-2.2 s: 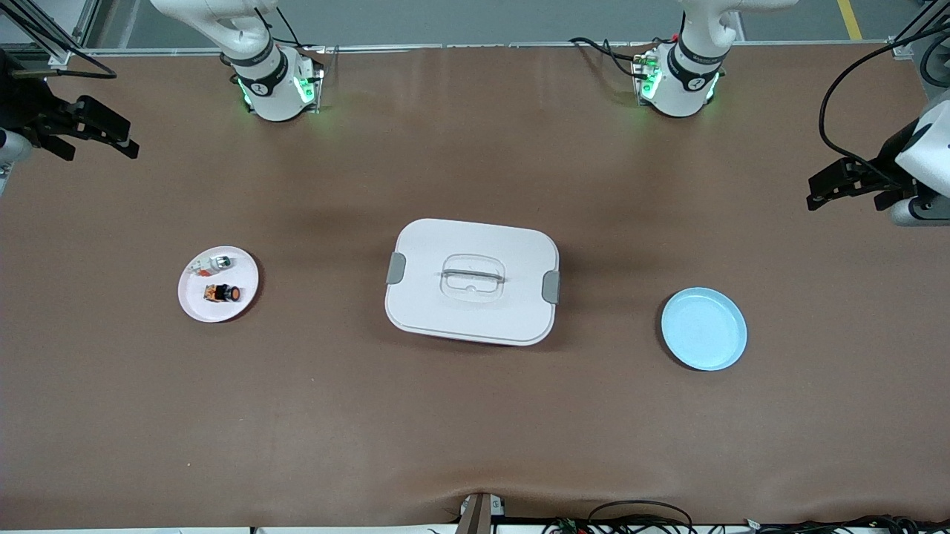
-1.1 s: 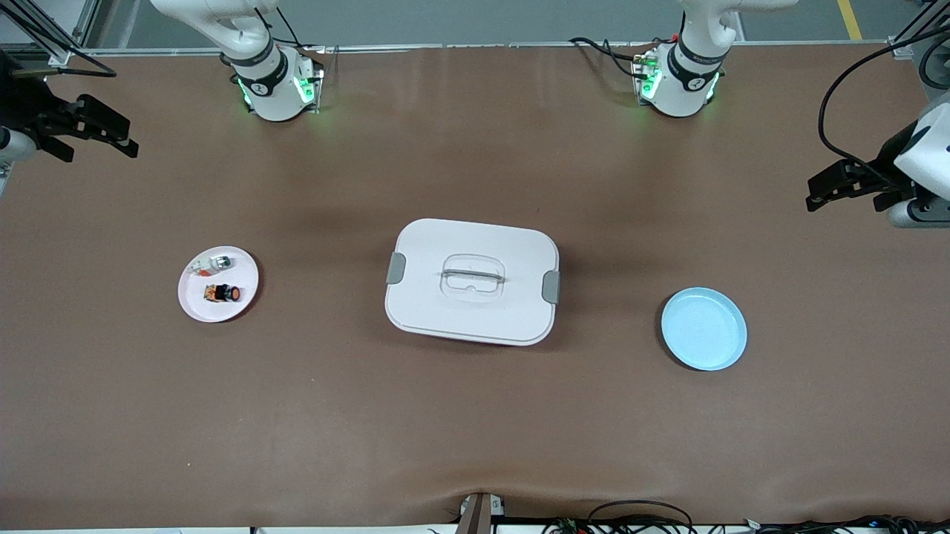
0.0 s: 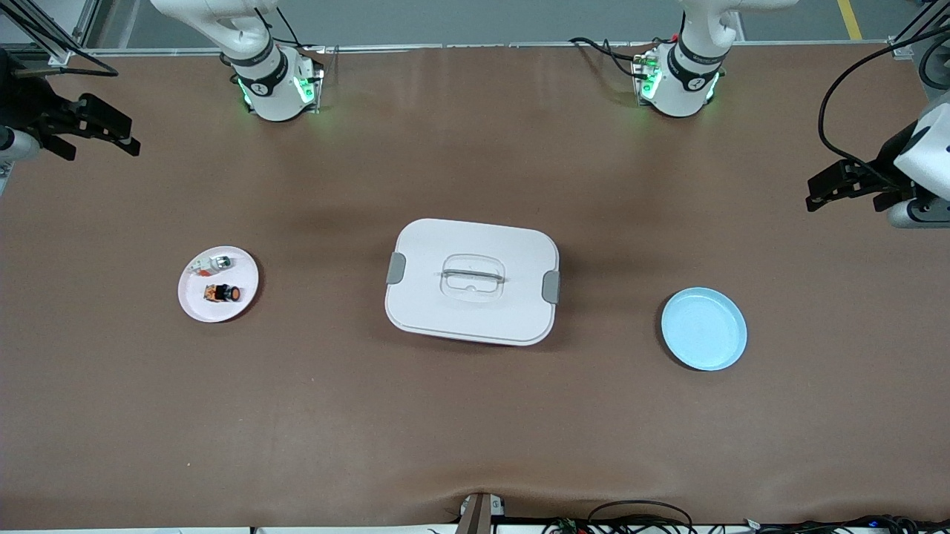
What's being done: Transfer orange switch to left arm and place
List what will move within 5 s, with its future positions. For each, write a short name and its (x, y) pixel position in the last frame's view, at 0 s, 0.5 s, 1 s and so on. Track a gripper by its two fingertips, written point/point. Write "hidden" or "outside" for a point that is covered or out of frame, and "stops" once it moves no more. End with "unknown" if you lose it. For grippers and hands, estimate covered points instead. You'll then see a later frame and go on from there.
robot's right gripper: (78, 155)/(137, 151) (96, 155)/(151, 151) (120, 176)/(170, 175) (115, 192)/(161, 194) (121, 201)/(167, 203) (137, 226)/(181, 227) (165, 257)/(205, 260) (177, 274)/(216, 276) (191, 289)/(228, 292) (198, 295)/(234, 298) (202, 292)/(237, 295)

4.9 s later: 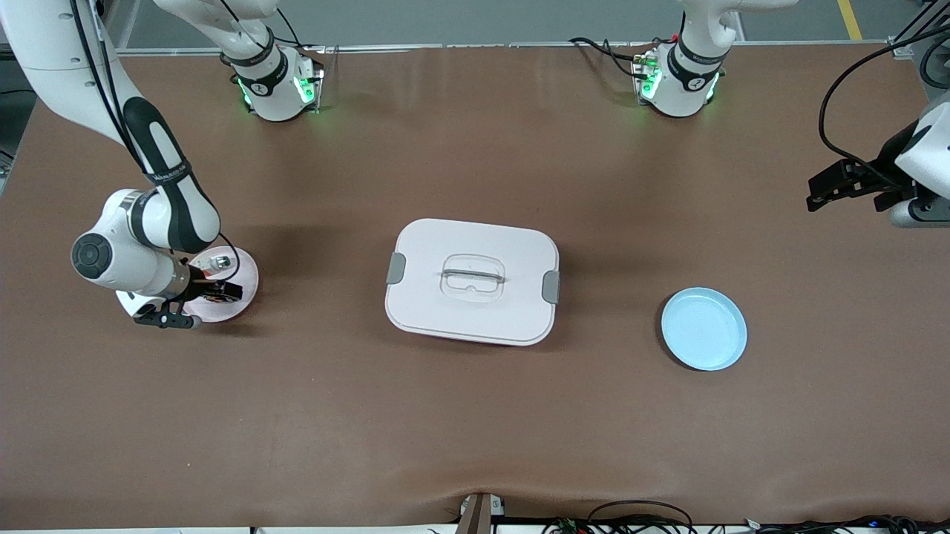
orange and black switch: (223, 292) (223, 292) (220, 291) (237, 283) (258, 273) (289, 263) (341, 252) (380, 252) (411, 271) (436, 287) (449, 290)
robot's left gripper: (811, 206)/(873, 206) (811, 206)/(873, 206) (811, 206)/(873, 206) (806, 206)/(867, 207) (779, 184)/(831, 199) (734, 182)/(771, 206) (618, 206)/(653, 233) (508, 243)/(545, 264) (458, 249)/(496, 269) (439, 260)/(476, 276) (447, 271)/(484, 287)
robot's right gripper: (201, 292)/(237, 295) (201, 292)/(236, 294) (204, 293)/(231, 294) (209, 286)/(234, 288) (231, 270)/(254, 277) (280, 252)/(301, 269) (337, 241)/(354, 266) (377, 232)/(389, 264) (412, 256)/(416, 294) (442, 279)/(442, 318) (450, 280)/(450, 320)

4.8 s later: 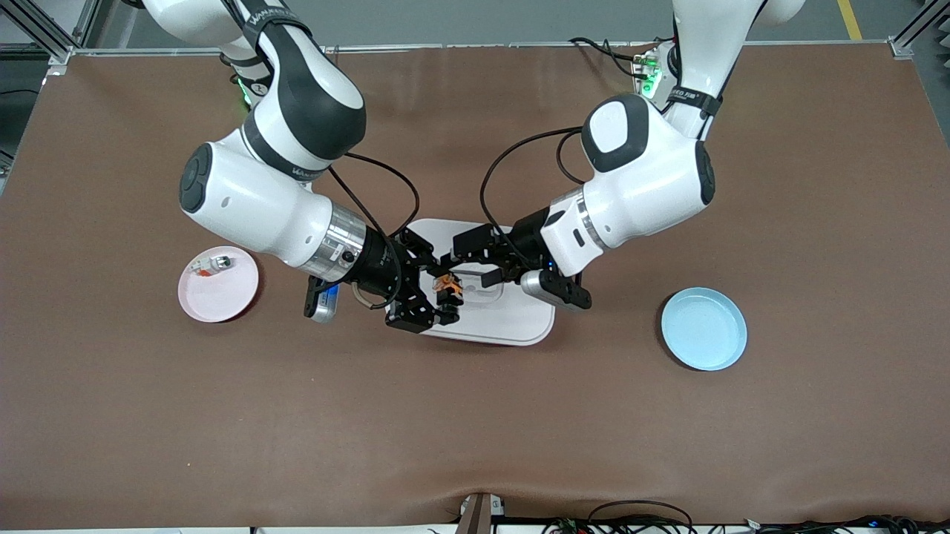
orange and black switch: (448, 291) (451, 289) (458, 291) (463, 292) (465, 294) (468, 296) (472, 299) (519, 285) (634, 233) (723, 192) (757, 187)
robot's left gripper: (442, 265)/(479, 281) (453, 281)/(489, 297) (453, 288)/(489, 304) (450, 292)/(486, 308) (453, 302)/(474, 312) (454, 304)/(468, 311) (457, 307)/(471, 314) (484, 295)/(498, 304) (621, 238)/(635, 249) (731, 179)/(752, 187) (757, 196)/(777, 191)
robot's right gripper: (450, 280)/(450, 319) (453, 278)/(453, 318) (464, 277)/(465, 316) (471, 277)/(473, 316) (473, 277)/(475, 316) (473, 279)/(475, 318) (469, 274)/(472, 326) (455, 275)/(462, 325) (389, 269)/(415, 309) (296, 246)/(340, 269) (213, 233)/(265, 241)

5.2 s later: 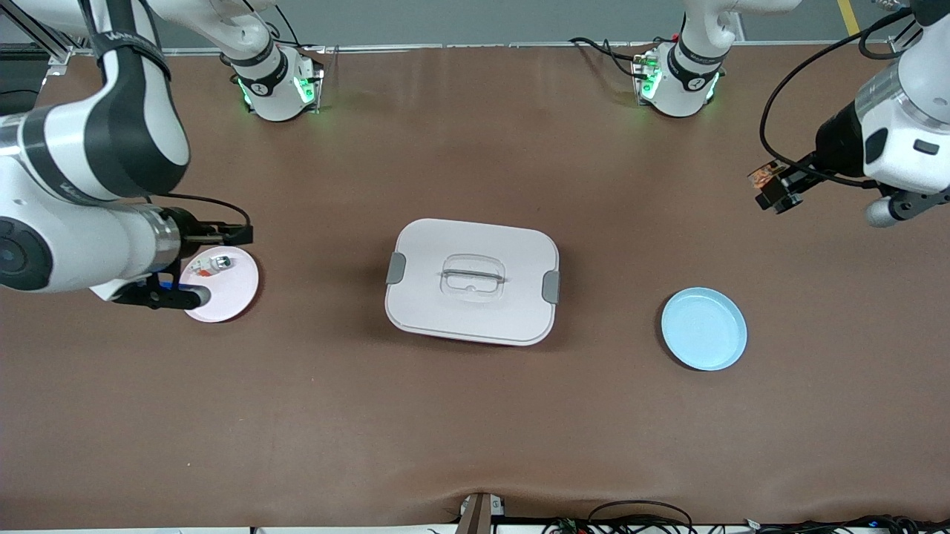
orange and black switch: (770, 185) (777, 234) (751, 283) (728, 301) (714, 314) (710, 321) (710, 324) stops
robot's left gripper: (761, 204)/(779, 194) (785, 246)/(792, 227) (755, 300)/(755, 283) (730, 317)/(730, 301) (717, 327)/(716, 312) (712, 330)/(712, 316) (712, 333)/(712, 319) (715, 336)/(715, 321) (715, 336)/(714, 320) (717, 350)/(717, 314) (727, 351)/(726, 310)
robot's right gripper: (194, 224)/(246, 229) (167, 213)/(219, 213) (158, 222)/(210, 222) (153, 215)/(204, 214) (143, 207)/(196, 210) (123, 195)/(177, 200) (116, 195)/(171, 200) (126, 191)/(181, 194) (122, 185)/(179, 188) (112, 187)/(164, 192) (109, 185)/(162, 189)

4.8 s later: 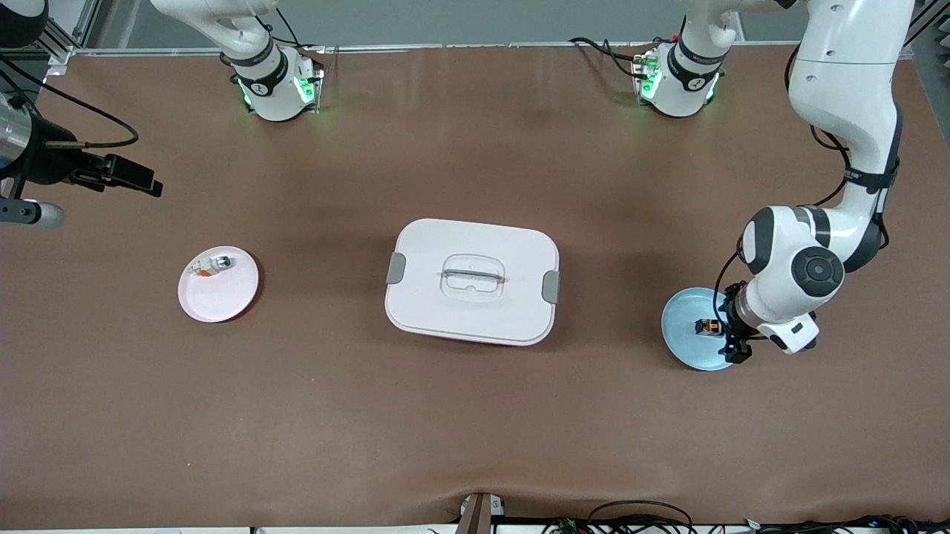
robot's left gripper: (724, 352)/(723, 312) (726, 345)/(732, 306) (712, 335)/(744, 311) (703, 330)/(744, 323) (718, 330)/(762, 328) (764, 313)/(813, 311) (790, 268)/(843, 265) (801, 214)/(856, 213) (819, 217)/(878, 216) (811, 216)/(870, 216) (802, 216)/(862, 216)
robot's right gripper: (107, 186)/(159, 190) (108, 187)/(161, 191) (105, 179)/(160, 180) (104, 180)/(159, 179) (99, 176)/(155, 175) (99, 176)/(155, 176) (102, 176)/(157, 176) (95, 176)/(153, 176) (82, 174)/(144, 175) (79, 175)/(141, 176) (87, 175)/(147, 175)

